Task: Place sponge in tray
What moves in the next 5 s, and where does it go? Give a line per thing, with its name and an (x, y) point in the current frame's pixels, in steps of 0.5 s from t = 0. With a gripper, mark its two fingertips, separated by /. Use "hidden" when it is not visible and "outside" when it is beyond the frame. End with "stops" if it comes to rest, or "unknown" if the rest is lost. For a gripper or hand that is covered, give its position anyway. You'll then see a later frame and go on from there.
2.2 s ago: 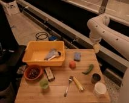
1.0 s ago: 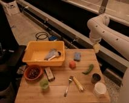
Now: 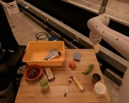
robot's right gripper: (96, 53)/(90, 42) (95, 50)/(86, 40) (90, 52)/(81, 42) (91, 51)/(81, 42) (89, 56)/(80, 48) (84, 62)/(75, 53) (83, 62)/(75, 53) (84, 61)/(75, 53) (81, 61)/(72, 54) (81, 62)/(72, 56) (79, 60)/(75, 57)

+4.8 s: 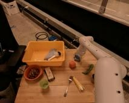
blue sponge: (77, 57) (77, 56) (78, 51) (78, 43) (67, 43) (61, 45) (58, 45) (50, 46) (43, 50) (40, 53) (40, 53)
robot's right gripper: (81, 62)/(74, 56) (78, 59)/(77, 58) (80, 54)/(79, 53) (80, 48)/(79, 47) (69, 47)/(69, 46) (64, 48)/(64, 48) (63, 48)/(63, 47) (54, 48)/(53, 48) (46, 52)/(45, 52) (44, 55)/(43, 55) (45, 58)/(39, 54)

